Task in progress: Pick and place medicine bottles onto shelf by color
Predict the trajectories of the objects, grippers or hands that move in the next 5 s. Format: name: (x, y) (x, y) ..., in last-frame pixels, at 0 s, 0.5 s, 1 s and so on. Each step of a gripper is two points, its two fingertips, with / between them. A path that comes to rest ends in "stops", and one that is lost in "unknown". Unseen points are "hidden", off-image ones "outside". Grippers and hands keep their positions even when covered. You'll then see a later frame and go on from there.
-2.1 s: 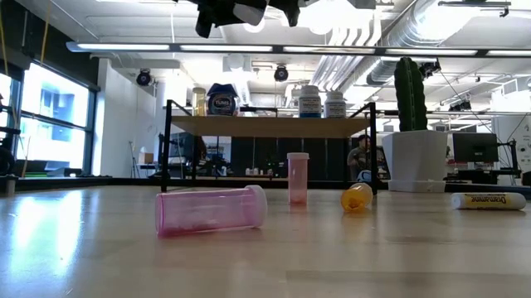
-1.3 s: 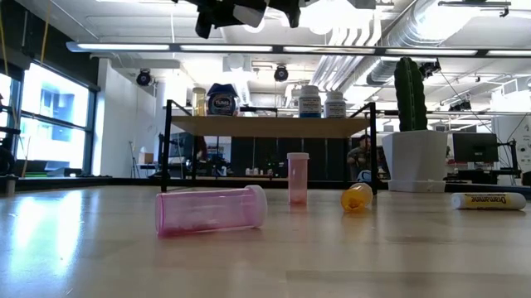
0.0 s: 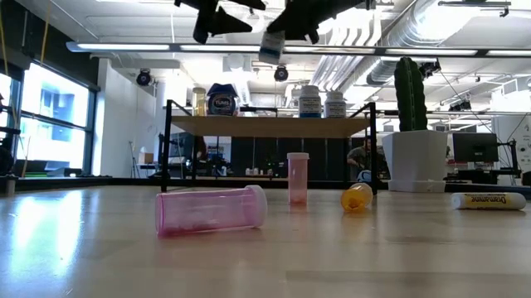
white pill bottle with blue label: (272, 44) (273, 73) (273, 95) (275, 109) stops
robot's left gripper: (252, 29)/(264, 10) (248, 34)/(261, 16) (247, 35)/(260, 18) (247, 36)/(260, 20) (243, 48)/(255, 35) (220, 33)/(229, 19) (191, 12)/outside (186, 19)/(186, 1) stops
robot's right gripper: (269, 33)/(273, 39) (268, 62)/(272, 66) (266, 93)/(270, 96) (269, 103)/(273, 105) (269, 95)/(276, 99) (266, 56)/(274, 65) (254, 40)/(267, 53) (282, 31)/(301, 47) (348, 28)/(371, 37) (482, 72)/(495, 71) outside

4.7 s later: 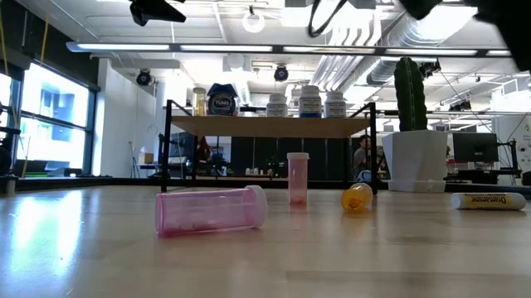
plain white bottle: hidden hidden hidden hidden hidden hidden hidden hidden hidden (357, 70) (334, 76)
robot's left gripper: (185, 20)/(186, 2) (185, 21)/(187, 0) (184, 22)/outside (188, 35)/(196, 13) (193, 46)/(202, 25) (193, 46)/(202, 25) (193, 46)/(202, 25) (194, 45)/(202, 25) (194, 45)/(201, 26) (193, 46)/(200, 28) (186, 53)/(194, 35)
robot's right gripper: outside outside outside outside outside outside outside outside (430, 52)/(441, 60) (343, 56)/(352, 61) (331, 64)/(337, 67)

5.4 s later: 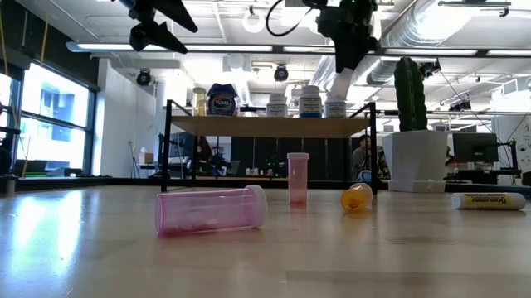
plain white bottle: (341, 85) (346, 105) (339, 106) stops
magenta translucent pill vial: (212, 211) (212, 211) (212, 211) (212, 211) (212, 211) (212, 211) (212, 211) (211, 210) (210, 210) (215, 203) (228, 186)
robot's left gripper: (187, 52)/(196, 33) (192, 47)/(201, 28) (192, 48)/(201, 28) (193, 50)/(203, 28) (193, 40)/(199, 9) (193, 55)/(195, 21) (199, 83)/(204, 49) (203, 134)/(204, 105) (195, 211)/(193, 215) (195, 221)/(188, 230) (204, 224)/(199, 228)
robot's right gripper: (340, 75)/(344, 77) (344, 96)/(347, 98) (335, 96)/(340, 99) (340, 90)/(348, 94) (342, 61)/(355, 69) (338, 42)/(353, 52) stops

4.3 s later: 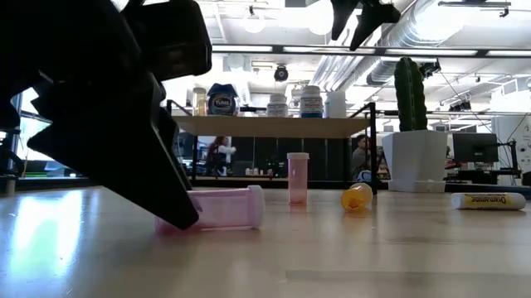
magenta translucent pill vial: (210, 209) (223, 192) (236, 175) (279, 93) (293, 55) (296, 37) (288, 29) (279, 24) (279, 24) (282, 27) (286, 37)
robot's left gripper: (197, 217)/(192, 227) (197, 226)/(193, 230) (218, 193)/(213, 195) (271, 106)/(271, 102) (285, 66)/(289, 61) (290, 49)/(295, 44) (283, 43)/(288, 39) (279, 33)/(284, 29) (278, 33)/(283, 30) (276, 40)/(283, 36) (258, 45)/(271, 36)
robot's right gripper: (335, 42)/(351, 51) (335, 42)/(351, 51) (336, 36)/(352, 48) (335, 29)/(351, 44) (315, 9)/(327, 31) (291, 14)/(302, 34) (290, 12)/(300, 30) (278, 16)/(288, 32) (278, 20)/(282, 27) (279, 22)/(283, 28) (284, 33)/(288, 37)

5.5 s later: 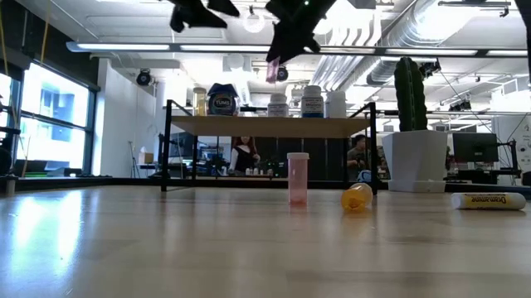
magenta translucent pill vial: (273, 68) (264, 93) (265, 106) stops
robot's left gripper: (228, 26)/(239, 17) (207, 4)/outside (203, 13)/(212, 2) (204, 12)/(213, 1) (203, 16)/(212, 5) (202, 17)/(211, 7) (197, 11)/(206, 1) (193, 12)/(201, 2) (187, 25)/(195, 14) (184, 14)/outside (186, 11)/outside
robot's right gripper: (268, 63)/(272, 65) (259, 90)/(263, 91) (260, 100)/(264, 101) (262, 103)/(269, 104) (258, 98)/(269, 100) (254, 73)/(265, 78) (264, 49)/(273, 54) (292, 49)/(298, 55) (314, 40)/(317, 53) (313, 59)/(313, 74) (307, 92)/(305, 104)

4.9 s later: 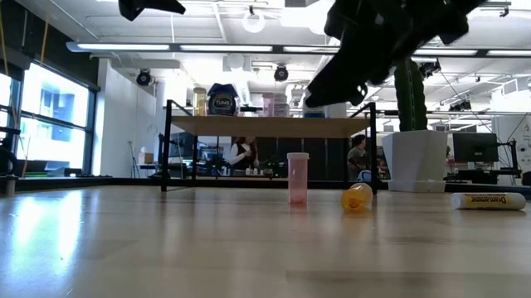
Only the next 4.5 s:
salmon-pink translucent pill vial: (298, 178) (298, 178) (297, 176) (296, 175) (282, 142) (249, 80) (247, 58) (244, 57) (237, 83) (236, 102)
robot's left gripper: (185, 10)/outside (188, 14)/outside (188, 15)/outside (187, 16)/outside (183, 28)/(194, 16) (184, 44)/(192, 37) (184, 51)/(190, 44) stops
robot's right gripper: (307, 91)/(306, 103) (284, 110)/(284, 119) (288, 160)/(289, 163) (288, 164)/(289, 166) (274, 126)/(277, 130) (243, 66)/(247, 71) (245, 41)/(249, 45) (241, 36)/(246, 40) (230, 73)/(234, 75) (230, 93)/(235, 94)

